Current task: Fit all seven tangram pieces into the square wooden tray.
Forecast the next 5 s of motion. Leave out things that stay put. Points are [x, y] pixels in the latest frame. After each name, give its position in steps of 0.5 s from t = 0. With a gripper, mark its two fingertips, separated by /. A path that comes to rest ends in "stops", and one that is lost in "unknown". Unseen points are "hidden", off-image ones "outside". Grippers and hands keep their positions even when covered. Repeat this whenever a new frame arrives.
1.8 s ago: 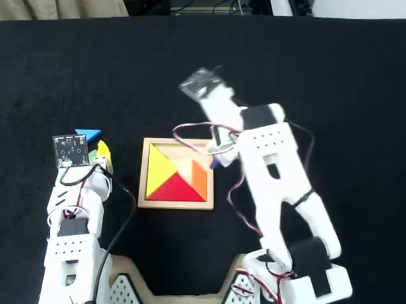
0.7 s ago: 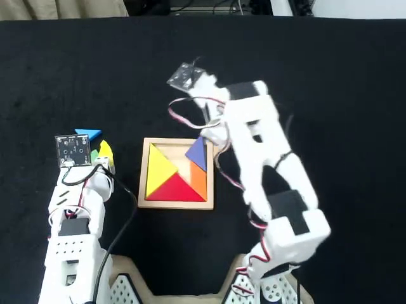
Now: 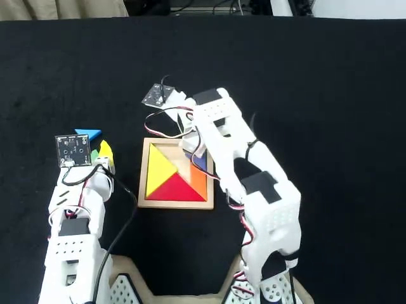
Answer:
left gripper: [103, 141]/[83, 145] [103, 141]/[83, 145] [103, 141]/[83, 145] [103, 141]/[83, 145] [103, 141]/[83, 145] [103, 141]/[83, 145] [103, 141]/[83, 145] [105, 142]/[85, 146] [109, 145]/[89, 148] [112, 146]/[91, 149] [113, 146]/[92, 149]
right gripper: [188, 153]/[201, 148] [188, 147]/[201, 143] [185, 152]/[197, 146] [181, 158]/[193, 152] [180, 175]/[191, 167] [183, 174]/[194, 166] [186, 172]/[197, 165] [194, 167]/[205, 160] [209, 154]/[221, 150] [212, 149]/[225, 145] [208, 147]/[221, 144]

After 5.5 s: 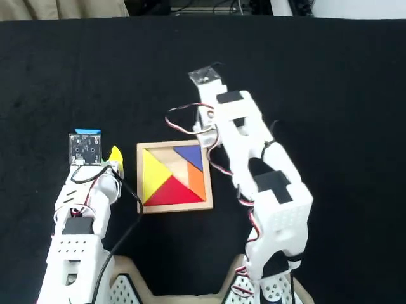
small tan triangle: [213, 142] [208, 139] [206, 136] [207, 134] [214, 137] [214, 139] [210, 147] [185, 175] [181, 179] stops
right gripper: [204, 146]/[217, 142] [197, 143]/[212, 139] [195, 140]/[211, 136] [195, 138]/[214, 132] [202, 139]/[221, 134] [206, 138]/[221, 135] [201, 145]/[216, 142] [178, 174]/[192, 170] [174, 178]/[189, 173] [171, 175]/[187, 170] [167, 171]/[186, 166]

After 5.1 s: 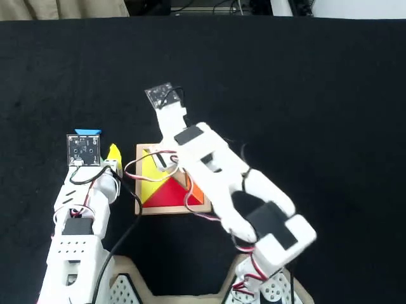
green square: [98, 167] hidden hidden hidden hidden [92, 164] [84, 162] [80, 167] [79, 168] [78, 169] [77, 172]
left gripper: [113, 144]/[92, 148] [110, 145]/[87, 149] [106, 145]/[82, 151] [103, 146]/[77, 153] [101, 143]/[78, 161] [100, 140]/[80, 168] [95, 137]/[78, 168] [83, 136]/[67, 169] [79, 142]/[64, 175] [75, 148]/[62, 180] [75, 151]/[61, 180]
right gripper: [167, 170]/[185, 165] [185, 161]/[204, 157] [204, 153]/[222, 149] [222, 144]/[241, 141] [223, 143]/[242, 140] [223, 143]/[242, 140] [222, 144]/[241, 141] [222, 144]/[241, 141] [220, 144]/[239, 141] stops

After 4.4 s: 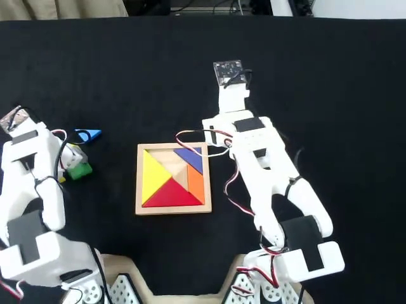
green square: [79, 168] [77, 172] [75, 175] [104, 169] [152, 160] [171, 164] [172, 161] [170, 159] [170, 162] stops
left gripper: [75, 147]/[62, 181] [75, 150]/[62, 180] [75, 153]/[61, 179] [110, 155]/[91, 170] [166, 154]/[141, 156] [185, 161]/[160, 160] [188, 158]/[162, 158] [187, 155]/[161, 155] [181, 151]/[156, 149] [170, 141]/[148, 139] [175, 144]/[154, 142]
right gripper: [219, 145]/[238, 142] [219, 145]/[238, 142] [219, 145]/[238, 142] [231, 141]/[250, 139] [252, 134]/[271, 135] stops

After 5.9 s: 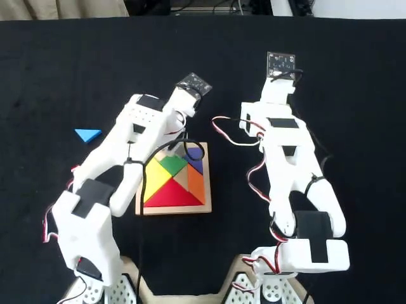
small blue triangle: [88, 134] [88, 134] [88, 134] hidden hidden hidden [89, 135] [92, 137] [93, 137] [93, 127] [134, 138]
left gripper: [183, 150]/[163, 149] [171, 141]/[153, 139] [160, 149]/[142, 147] [146, 139]/[127, 137] [123, 137]/[105, 134] [101, 135]/[82, 131] [87, 138]/[73, 129] [89, 146]/[84, 127] [92, 147]/[88, 129] [93, 132]/[89, 119] [141, 140]/[130, 133]

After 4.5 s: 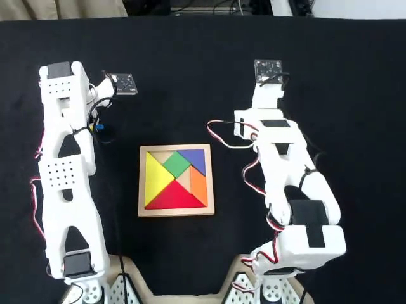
small blue triangle: [93, 127] [134, 138] [176, 149] [175, 162] hidden hidden hidden [140, 142] hidden hidden hidden
left gripper: [93, 132]/[89, 119] [141, 140]/[130, 133] [188, 148]/[171, 146] [180, 164]/[166, 157] [160, 164]/[147, 157] [157, 173]/[143, 165] [141, 163]/[126, 157] [138, 156]/[123, 152] [161, 156]/[146, 152] [176, 164]/[162, 159] [181, 168]/[166, 163]
right gripper: [247, 140]/[266, 141] [249, 137]/[268, 138] [252, 135]/[271, 136] stops

